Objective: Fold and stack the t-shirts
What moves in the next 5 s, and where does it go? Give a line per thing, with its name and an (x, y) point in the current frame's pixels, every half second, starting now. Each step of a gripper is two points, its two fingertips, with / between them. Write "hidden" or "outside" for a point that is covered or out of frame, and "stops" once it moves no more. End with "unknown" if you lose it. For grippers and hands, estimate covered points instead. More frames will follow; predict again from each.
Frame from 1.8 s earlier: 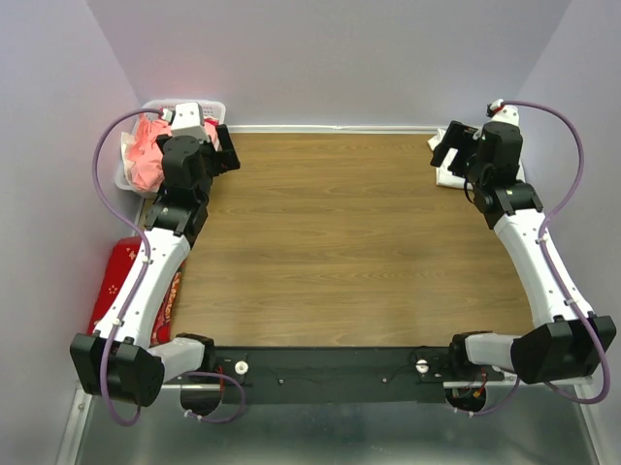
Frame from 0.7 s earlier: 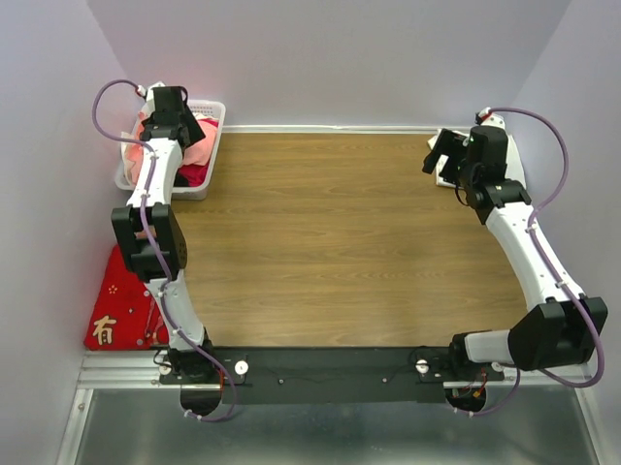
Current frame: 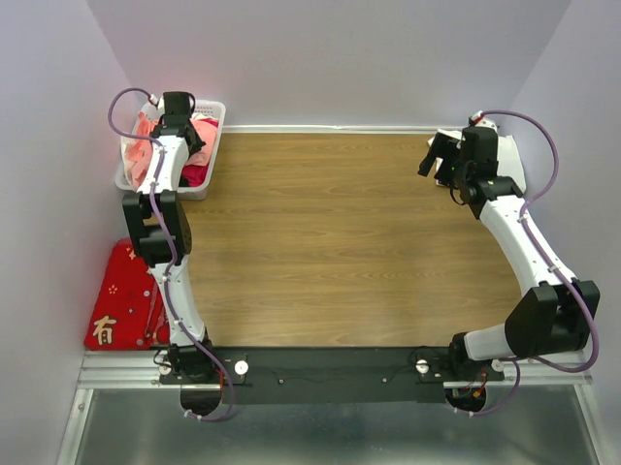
pink t-shirt: (169, 148) (220, 164) (270, 180) (321, 196) (362, 217) (370, 220) (370, 220) (370, 220) (357, 213) (328, 201) (316, 200)
robot's left gripper: (191, 151)/(191, 151) (190, 142)/(190, 142) (245, 87)/(245, 87) (355, 132)/(355, 132) (357, 186)/(372, 192) (335, 197)/(353, 201) (332, 175)/(348, 177) (327, 181)/(340, 183) (324, 181)/(324, 181) (269, 179)/(269, 179) (274, 200)/(274, 200)
robot's right gripper: (424, 164)/(453, 175) (424, 163)/(453, 175) (431, 158)/(460, 171) (444, 160)/(474, 175) (440, 169)/(470, 183) (411, 201)/(437, 210) (374, 220)/(399, 226) (363, 228)/(387, 232) (377, 232)/(377, 232) (395, 219)/(395, 219) (340, 214)/(349, 214)

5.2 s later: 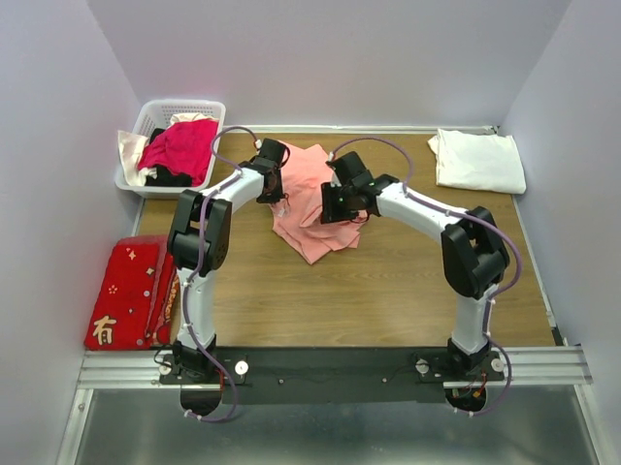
pink t-shirt: (316, 201) (316, 201) (315, 201) (313, 201) (323, 208) (333, 214) (340, 218) stops
robot's left gripper: (273, 201)/(273, 201) (272, 201)/(272, 201) (267, 200)/(267, 200) (251, 190)/(251, 190) (246, 197)/(246, 197) (245, 199)/(245, 199) (247, 213)/(247, 213) (247, 212)/(247, 212) (246, 212)/(246, 212) (245, 212)/(245, 212) (242, 217)/(242, 217)
robot's right gripper: (323, 221)/(331, 220) (316, 236)/(328, 234) (331, 235)/(331, 235) (369, 211)/(369, 211) (422, 227)/(422, 227) (434, 215)/(446, 218) (371, 214)/(383, 214) (331, 242)/(342, 240) (340, 236)/(340, 236) (395, 200)/(395, 200) (429, 195)/(429, 195)

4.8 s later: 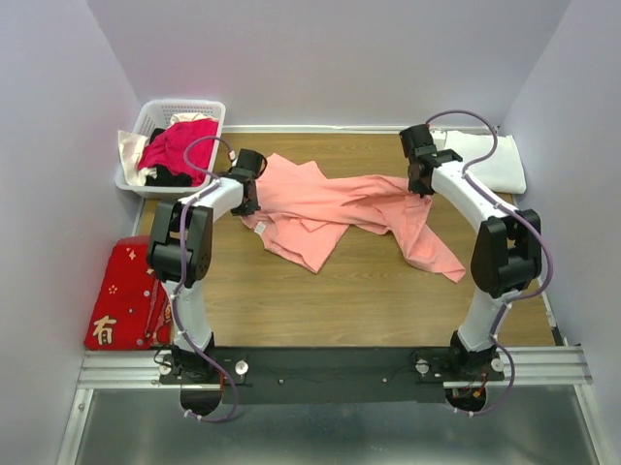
pink t-shirt: (344, 213) (340, 221) (330, 228) (329, 228) (328, 228) (328, 228) (327, 237) (328, 251) (330, 257) stops
robot's left gripper: (244, 213)/(244, 213) (236, 227)/(236, 227) (229, 236)/(229, 236) (223, 228)/(230, 227) (246, 194)/(253, 193) (253, 207)/(259, 206) (248, 226)/(254, 225) (243, 249)/(249, 249) (249, 208)/(255, 207) (251, 217)/(258, 217) (249, 219)/(256, 218)
robot's right gripper: (426, 192)/(426, 192) (434, 189)/(434, 189) (428, 165)/(442, 168) (404, 165)/(420, 167) (357, 208)/(372, 209) (355, 218)/(369, 219) (360, 228)/(375, 230) (376, 245)/(391, 247) (384, 245)/(399, 248) (382, 232)/(397, 234) (329, 203)/(342, 204)

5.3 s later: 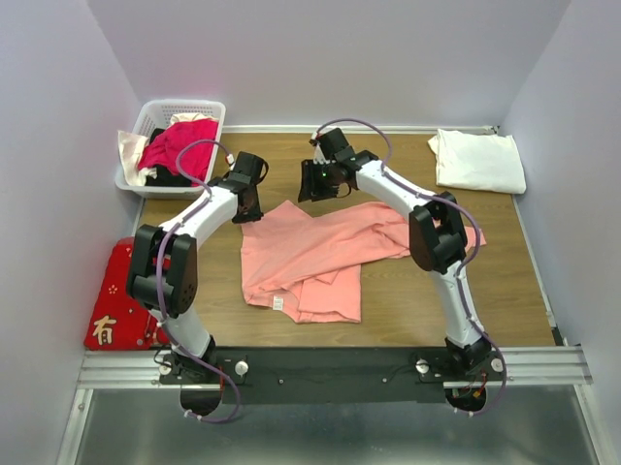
pink t-shirt: (336, 256) (336, 256) (336, 251) (336, 243) (336, 243) (336, 243) (336, 243) (336, 243) (331, 243) (324, 239) (316, 234)
robot's left gripper: (246, 220)/(253, 220) (242, 223)/(249, 222) (241, 223)/(248, 222) (254, 198)/(260, 197) (267, 163)/(274, 162) (260, 176)/(268, 175) (259, 181)/(268, 180) (265, 179)/(265, 179) (257, 183)/(257, 183) (226, 170)/(226, 170) (221, 174)/(221, 174)
robot's right gripper: (299, 201)/(310, 201) (281, 218)/(291, 218) (292, 201)/(304, 201) (301, 195)/(313, 196) (306, 197)/(317, 197) (305, 193)/(317, 193) (305, 194)/(317, 193) (305, 194)/(317, 193) (313, 198)/(326, 197) (363, 179)/(378, 180) (377, 189)/(391, 190)

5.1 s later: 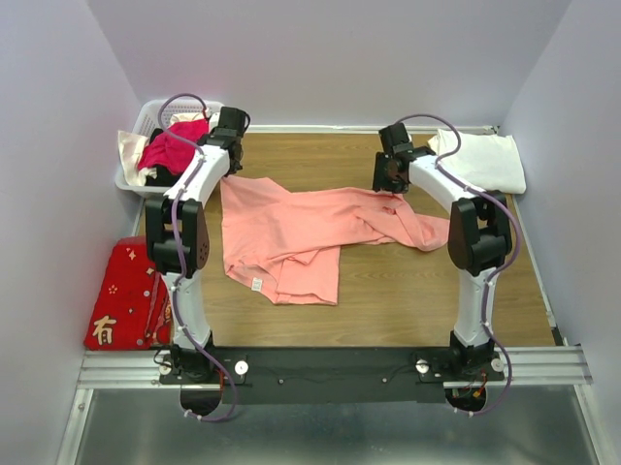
pink t-shirt: (314, 233) (311, 232) (311, 221) (307, 224) (303, 226) (303, 226) (303, 226) (303, 226) (303, 225) (306, 220) (307, 217)
robot's left gripper: (220, 173)/(220, 173) (214, 170)/(214, 170) (207, 172)/(207, 172) (194, 176)/(194, 176) stops
robot's right gripper: (378, 190)/(392, 192) (379, 199)/(392, 201) (386, 179)/(399, 182) (407, 165)/(420, 169) (381, 164)/(393, 167) (368, 175)/(379, 177) (363, 185)/(371, 186) (366, 189)/(366, 189) (367, 178)/(368, 178) (383, 169)/(383, 169) (406, 155)/(415, 156)

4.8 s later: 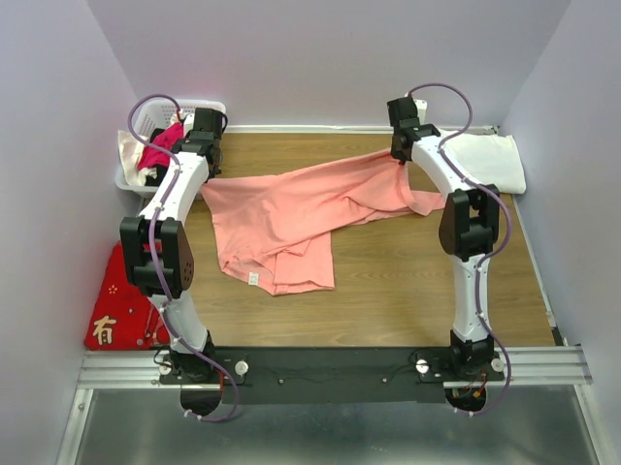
pink t-shirt: (308, 215) (307, 219) (307, 219) (307, 219) (307, 219) (307, 219) (308, 219) (300, 187) (291, 147) (296, 144) (297, 169)
robot's left gripper: (197, 178)/(197, 178) (196, 178)/(196, 178) (197, 180)/(197, 180) (199, 181)/(199, 181) (201, 184)/(201, 184) (203, 184)/(203, 184) (204, 183)/(204, 183) (196, 140)/(196, 140) (144, 83)/(144, 83) (44, 96)/(44, 96) (87, 27)/(87, 27)
robot's right gripper: (404, 156)/(407, 157) (400, 153)/(410, 154) (382, 150)/(392, 152) (386, 155)/(395, 158) (379, 153)/(389, 155) (381, 155)/(381, 155) (386, 155)/(386, 155) (425, 97)/(425, 97) (461, 62)/(461, 62) (542, 44)/(542, 44) (501, 63)/(501, 63)

